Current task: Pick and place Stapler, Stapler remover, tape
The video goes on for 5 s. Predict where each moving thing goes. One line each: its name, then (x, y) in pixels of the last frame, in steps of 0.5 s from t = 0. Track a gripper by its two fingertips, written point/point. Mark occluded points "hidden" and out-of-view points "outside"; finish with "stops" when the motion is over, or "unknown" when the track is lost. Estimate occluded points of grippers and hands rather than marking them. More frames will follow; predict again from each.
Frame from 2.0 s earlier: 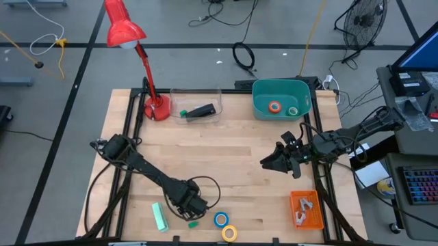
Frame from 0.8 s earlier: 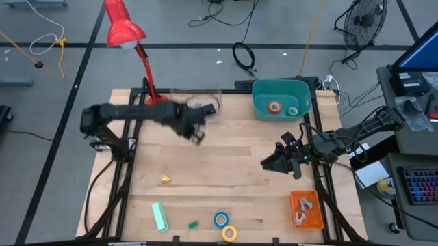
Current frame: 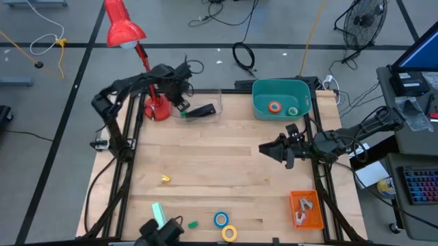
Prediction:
robot's left gripper: (176, 104)/(178, 106) (181, 107)/(183, 109) (182, 104)/(185, 108) (181, 104)/(185, 110) (182, 104)/(185, 110) (179, 104)/(184, 109) (181, 102)/(186, 107) (194, 115)/(198, 120) (202, 162)/(208, 168) (167, 199)/(174, 203) (186, 197)/(192, 203)
robot's right gripper: (260, 149)/(259, 147) (260, 147)/(260, 145) (260, 147)/(260, 145) (260, 147)/(260, 145) (259, 144)/(259, 142) (259, 143)/(259, 141) (259, 143)/(259, 141) (259, 148)/(259, 146) (263, 168)/(261, 165) (264, 172)/(262, 168) (267, 176)/(266, 173)

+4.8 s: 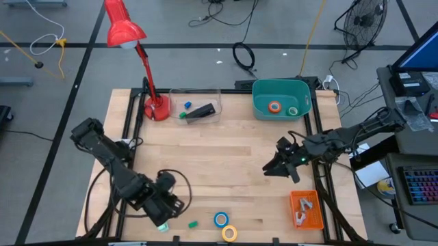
blue tape roll: (221, 219) (221, 219) (221, 219) hidden hidden hidden hidden hidden (242, 167) (240, 148) (236, 145)
robot's left gripper: (168, 196)/(175, 201) (214, 204)/(219, 211) (215, 205)/(219, 212) (215, 213)/(219, 220) (214, 206)/(218, 213) (214, 208)/(219, 216) (212, 207)/(215, 212) (226, 198)/(227, 199) (241, 161)/(242, 162) (238, 135)/(239, 137) (237, 140)/(238, 141)
robot's right gripper: (265, 173)/(263, 170) (273, 182)/(273, 178) (276, 184)/(276, 180) (274, 182)/(274, 178) (273, 181)/(273, 177) (273, 181)/(273, 177) (272, 180)/(272, 177) (271, 180)/(271, 176) (264, 174)/(262, 171) (251, 163)/(249, 160) (245, 151)/(243, 148)

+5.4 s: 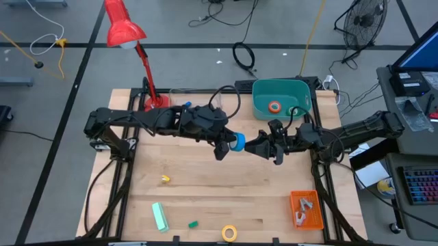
blue tape roll: (237, 142) (241, 144) (241, 143) (253, 130) (271, 113) hidden hidden hidden hidden hidden hidden
robot's left gripper: (237, 135)/(238, 137) (242, 138)/(243, 139) (241, 137)/(242, 140) (216, 114)/(218, 120) (211, 124)/(213, 128) (212, 126)/(214, 130) (211, 127)/(214, 132) (208, 129)/(210, 133) stops
robot's right gripper: (245, 148)/(243, 146) (245, 147)/(243, 145) (244, 146)/(244, 145) (249, 136)/(249, 136) (272, 111)/(273, 111) (281, 104)/(283, 104) (287, 99)/(289, 99) (286, 97)/(287, 97) (286, 97)/(288, 97) (286, 100)/(291, 99) (279, 93)/(284, 92)

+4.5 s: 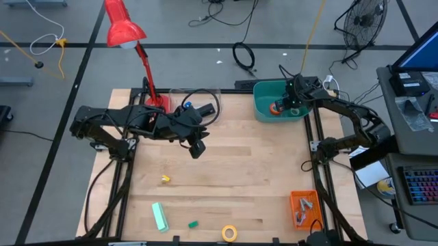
robot's left gripper: (207, 129)/(210, 133) (207, 130)/(210, 134) (208, 129)/(210, 133) (196, 145)/(197, 150) (186, 159)/(188, 162) (183, 207)/(187, 208) (150, 234)/(155, 236) (154, 218)/(161, 218) (158, 220)/(170, 219) (151, 222)/(163, 221) (154, 220)/(165, 219)
robot's right gripper: (286, 100)/(291, 99) (279, 93)/(284, 92) (272, 94)/(274, 93) (273, 121)/(272, 119) (270, 142)/(268, 139) (276, 160)/(273, 157) (279, 166)/(275, 162) (278, 165)/(275, 162) (280, 169)/(276, 166) stops

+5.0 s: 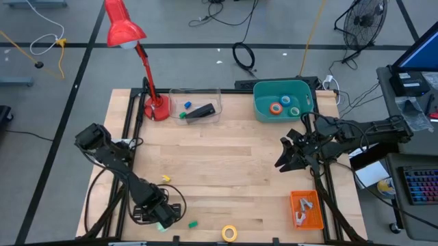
mint green stapler: (160, 217) (173, 210) (192, 197) (208, 144) (195, 102) (195, 100) (198, 99) (199, 101) stops
robot's left gripper: (154, 220)/(165, 219) (162, 218)/(168, 217) (188, 199)/(193, 200) (206, 143)/(211, 145) (189, 100)/(193, 103) (188, 95)/(191, 98) (196, 95)/(198, 99) (198, 100)/(200, 104) stops
robot's right gripper: (280, 170)/(276, 166) (279, 169)/(276, 165) (279, 169)/(276, 165) (277, 167)/(274, 163) (271, 156)/(269, 152) (266, 145)/(265, 142) (258, 146)/(258, 143) (255, 147)/(255, 144) stops

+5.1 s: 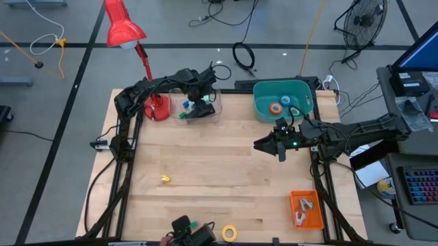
robot's left gripper: (196, 99)/(199, 106) (194, 95)/(198, 101) (208, 117)/(212, 122) (219, 165)/(225, 170) (208, 202)/(214, 208) (203, 232)/(208, 238) (191, 226)/(193, 230) (190, 223)/(195, 233) (184, 221)/(191, 232) (188, 220)/(192, 227) (192, 218)/(194, 220)
robot's right gripper: (254, 146)/(254, 143) (254, 147)/(254, 144) (256, 154)/(255, 151) (265, 175)/(262, 172) (270, 184)/(267, 180) (273, 187)/(269, 183) stops

